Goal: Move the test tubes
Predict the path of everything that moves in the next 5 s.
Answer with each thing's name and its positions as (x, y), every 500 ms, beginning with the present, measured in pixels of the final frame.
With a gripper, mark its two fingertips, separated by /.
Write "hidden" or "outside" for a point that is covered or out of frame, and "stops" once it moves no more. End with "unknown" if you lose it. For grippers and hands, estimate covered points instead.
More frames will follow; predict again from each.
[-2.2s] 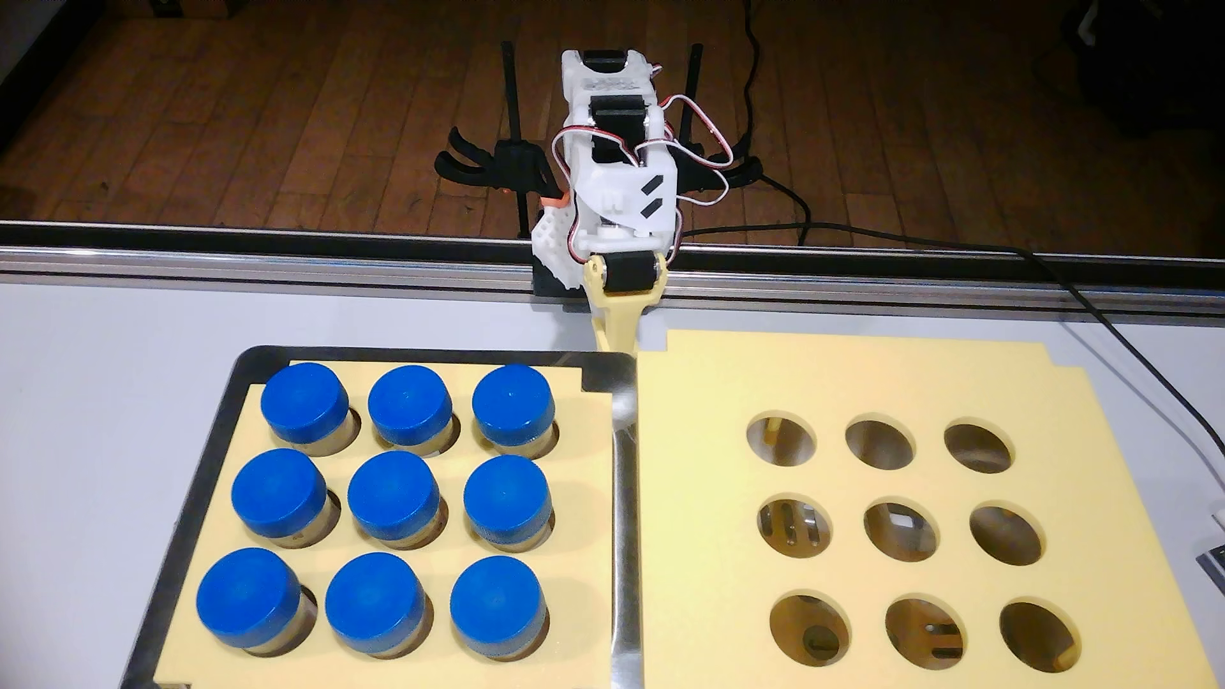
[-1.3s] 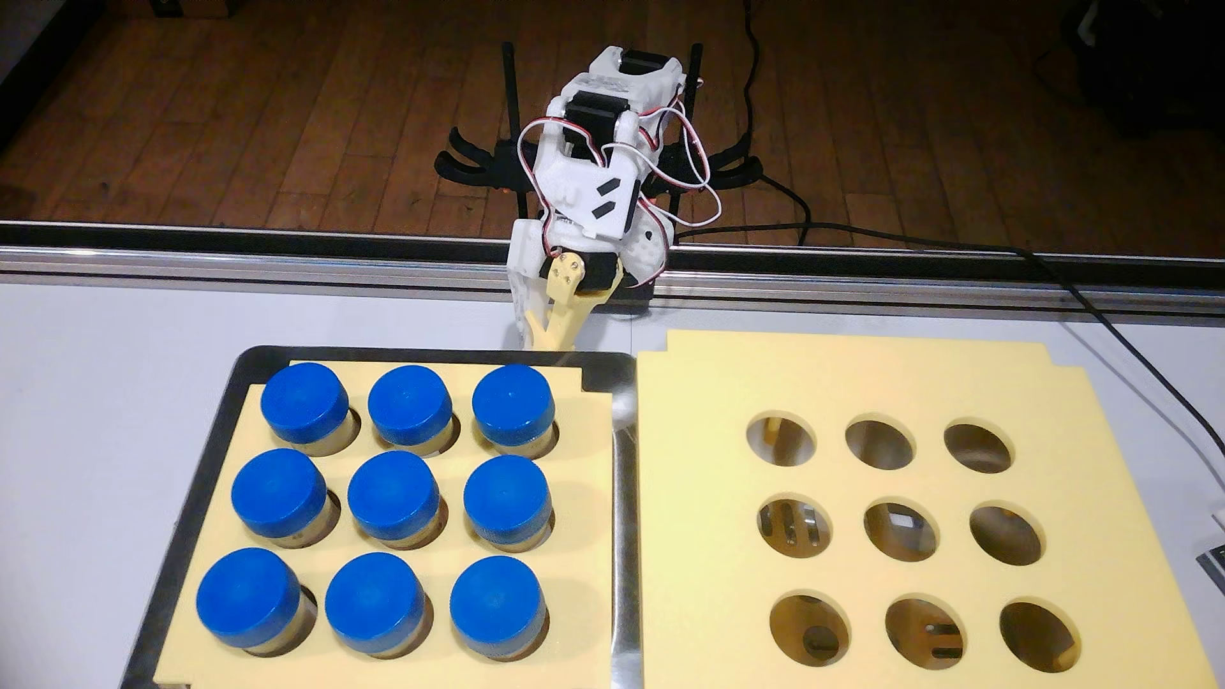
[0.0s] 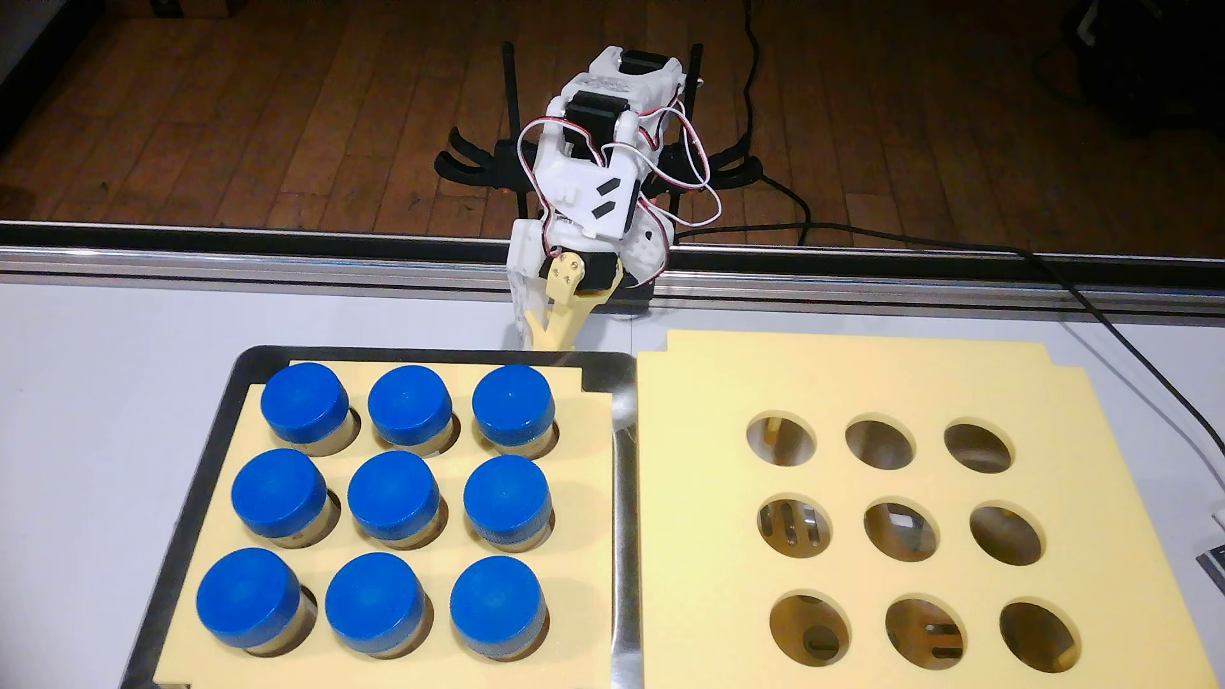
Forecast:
blue-capped test tube: (521, 427) (521, 427) (521, 427) (521, 427) (521, 427) (521, 427) (521, 427) (521, 427) (521, 426) (519, 422) (499, 361)
white and yellow gripper: (524, 344)/(544, 358) (522, 344)/(541, 357) (519, 343)/(538, 357) (481, 331)/(499, 346) (365, 231)/(380, 246) (404, 186)/(443, 204) (471, 238)/(545, 257) (507, 318)/(611, 331) (477, 387)/(586, 404) (461, 419)/(544, 438) (438, 335)/(521, 355)

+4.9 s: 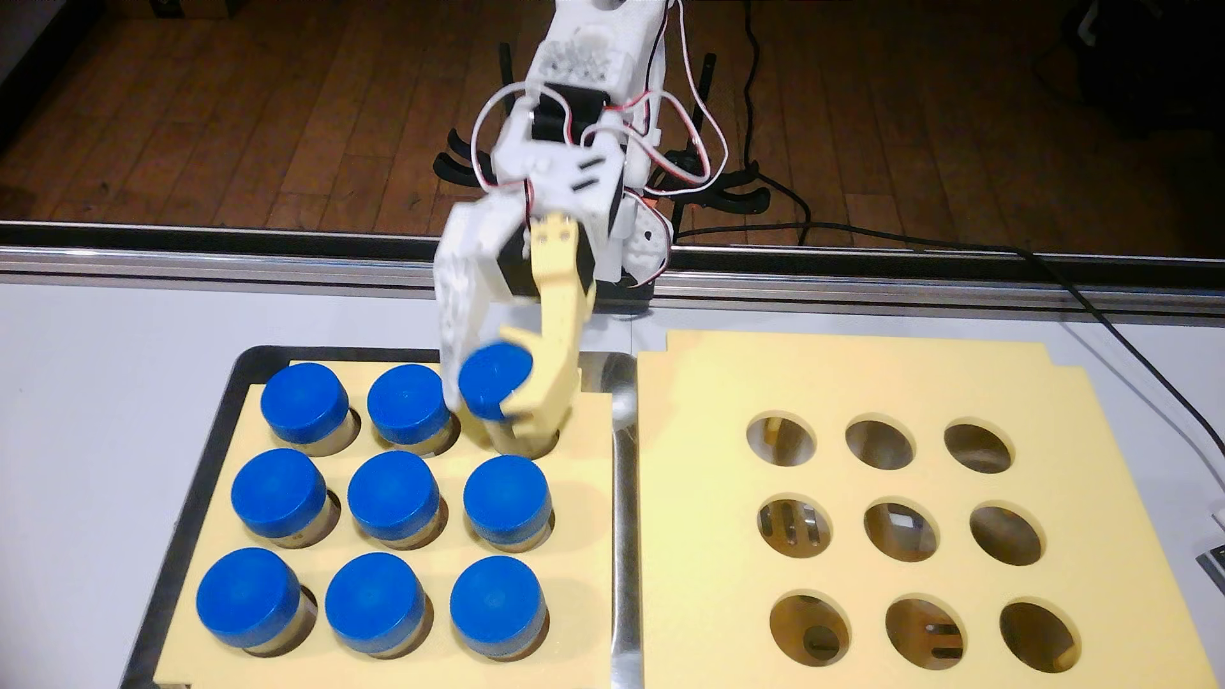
blue-capped test tube: (513, 411) (472, 163) (809, 204) (961, 319) (991, 380) (990, 434) stops
blue-capped test tube: (419, 425) (419, 425) (419, 425) (419, 425) (419, 425) (419, 425) (419, 425) (419, 425) (417, 419) (414, 409) (411, 398)
white and yellow gripper: (452, 404)/(530, 421) (412, 69)/(512, 95) (790, 134)/(885, 131) (962, 276)/(1051, 263) (990, 363)/(1073, 338) (978, 454)/(1057, 417) (790, 303)/(944, 264) (503, 255)/(645, 276) (380, 312)/(489, 352) (365, 343)/(459, 371) (350, 374)/(429, 390)

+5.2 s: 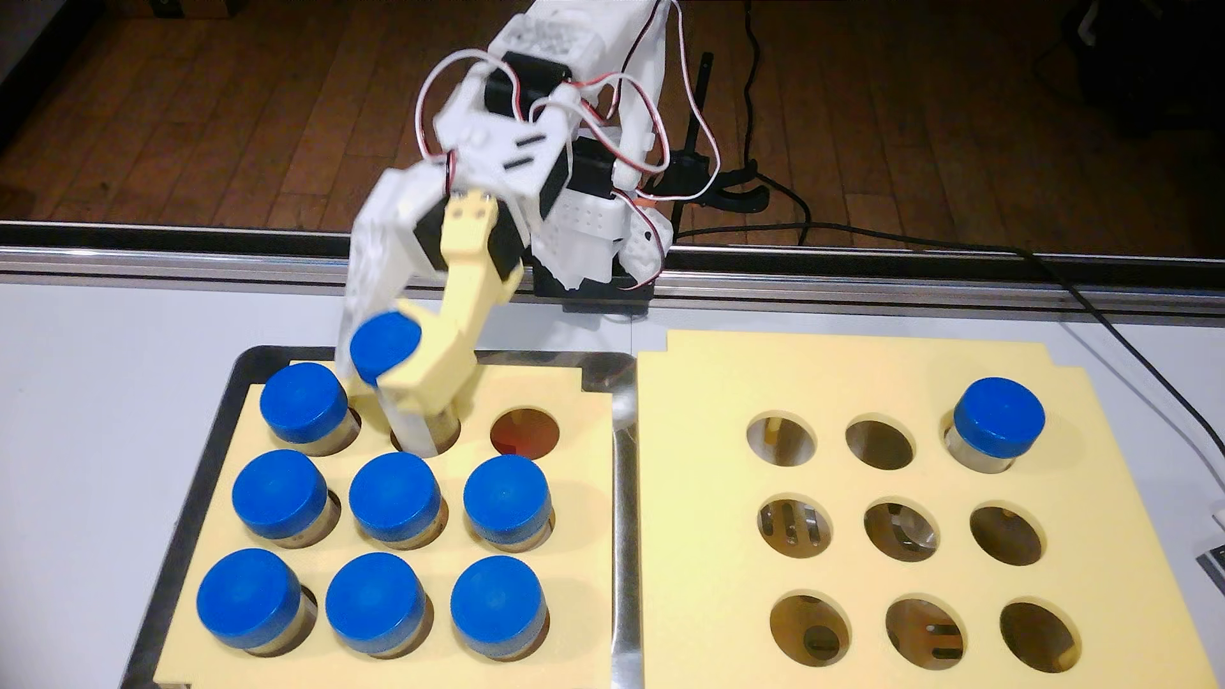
blue-capped test tube: (410, 394) (531, 133) (650, 178) (769, 301) (888, 423) (887, 433) stops
blue-capped test tube: (318, 423) (318, 423) (318, 423) (318, 423) (318, 423) (318, 423) (318, 423) (318, 423) (318, 418) (349, 404) (503, 355)
white and yellow gripper: (344, 387)/(417, 398) (472, 64)/(567, 66) (603, 126)/(698, 120) (735, 284)/(825, 269) (867, 442)/(951, 419) (824, 418)/(947, 386) (570, 207)/(747, 249) (304, 274)/(387, 322) (278, 343)/(350, 385) (288, 386)/(356, 422) (445, 328)/(527, 349)

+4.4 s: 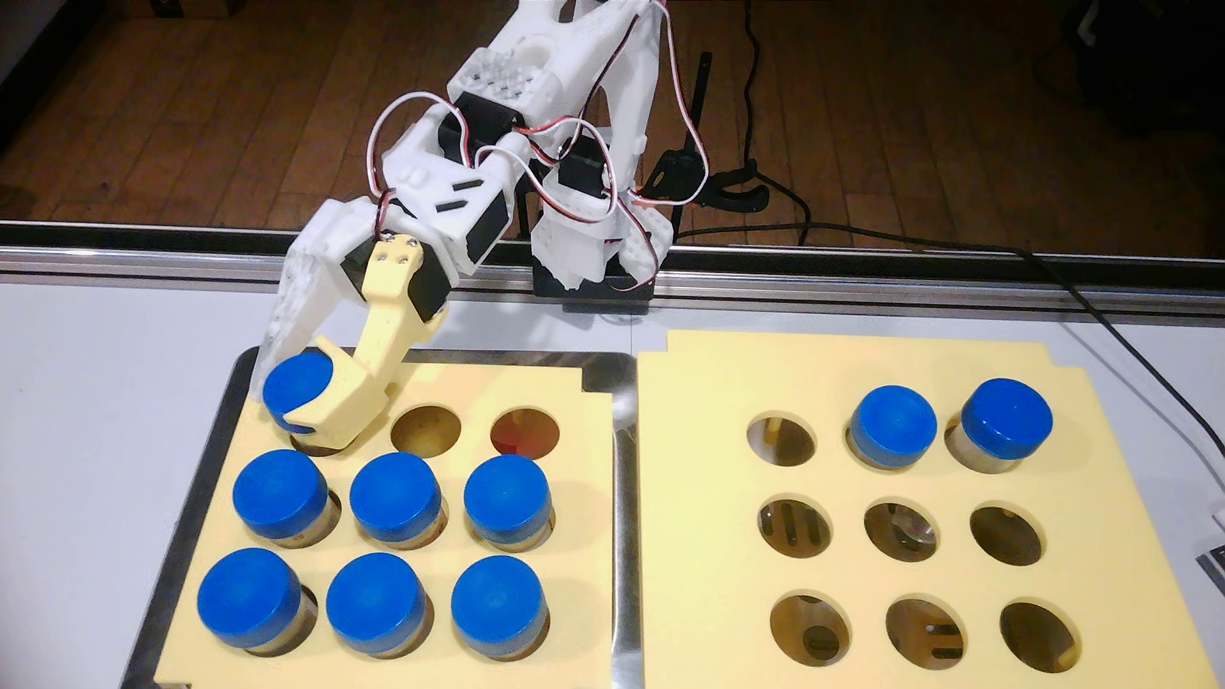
blue-capped test tube: (318, 413) (472, 365) (627, 316) (753, 290) (768, 354) (782, 418) (787, 433) stops
white and yellow gripper: (257, 398)/(322, 436) (414, 340)/(493, 364) (571, 282)/(665, 291) (701, 252)/(804, 250) (722, 338)/(815, 334) (742, 423)/(827, 418) (683, 385)/(805, 369) (541, 354)/(671, 359) (471, 393)/(583, 414) (464, 448)/(565, 470) (457, 503)/(547, 526)

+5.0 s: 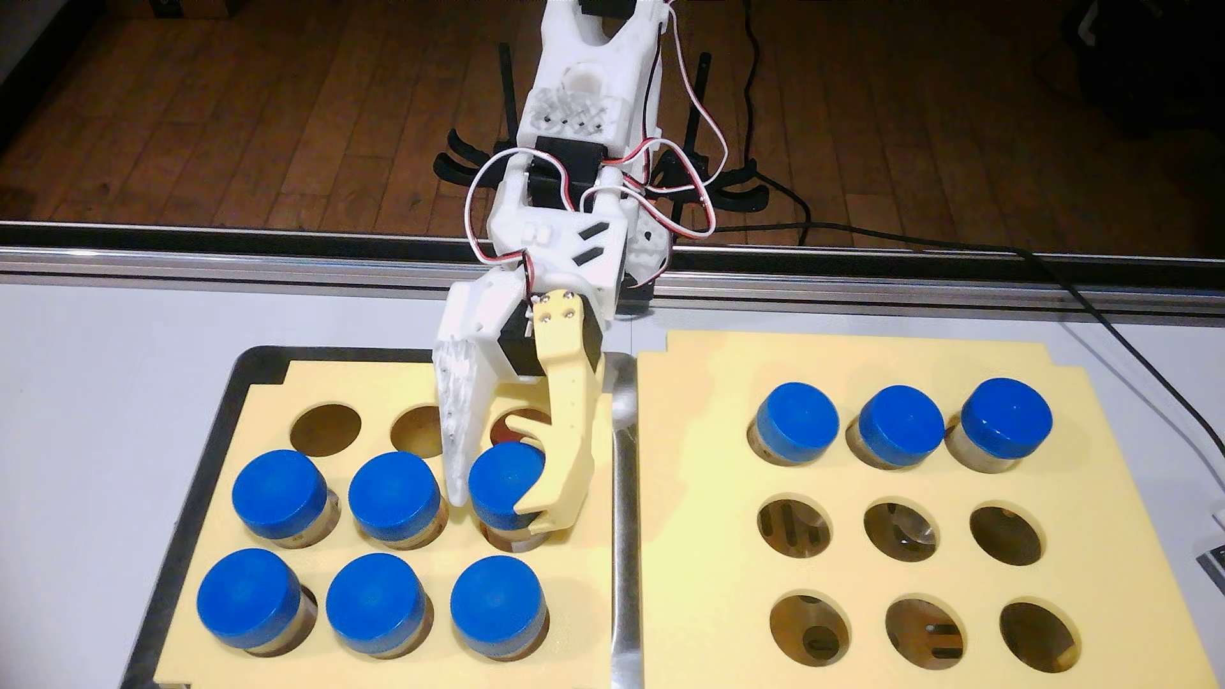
blue-capped test tube: (515, 509) (517, 304) (519, 99) (937, 294) (1032, 429) (1021, 494) (1020, 528) stops
white and yellow gripper: (457, 503)/(547, 526) (456, 252)/(553, 263) (456, 0)/(559, 0) (891, 208)/(1008, 186) (1009, 407)/(1109, 372) (1013, 490)/(1118, 446) (971, 519)/(1086, 475) (684, 464)/(800, 455) (398, 410)/(515, 436) (359, 487)/(470, 528) (342, 507)/(433, 542)

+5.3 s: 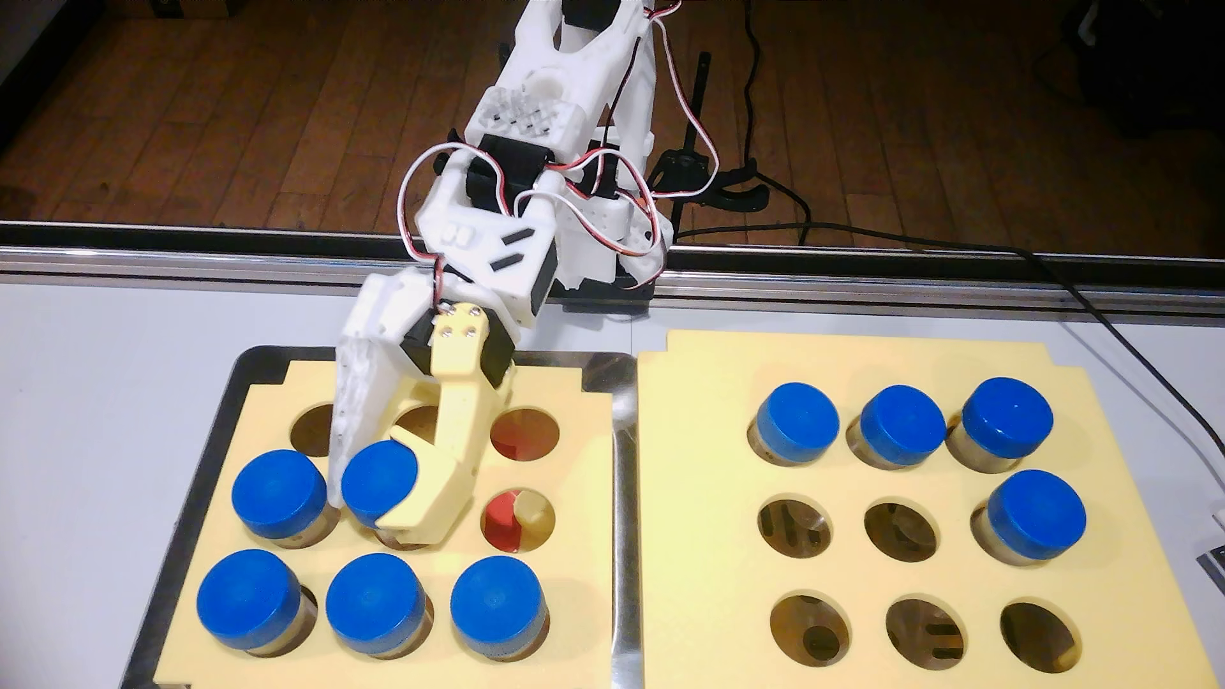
blue-capped test tube: (400, 505) (408, 214) (808, 306) (849, 392) (890, 478) (911, 530) stops
blue-capped test tube: (295, 511) (295, 511) (295, 511) (295, 511) (295, 511) (295, 511) (295, 511) (295, 511) (295, 509) (266, 437) (406, 188)
white and yellow gripper: (337, 503)/(411, 534) (318, 103)/(421, 138) (739, 239)/(859, 235) (797, 359)/(915, 349) (855, 479)/(970, 462) (835, 509)/(999, 480) (400, 316)/(551, 356) (278, 406)/(394, 478) (226, 482)/(316, 536) (194, 371)/(263, 416) (310, 65)/(410, 101)

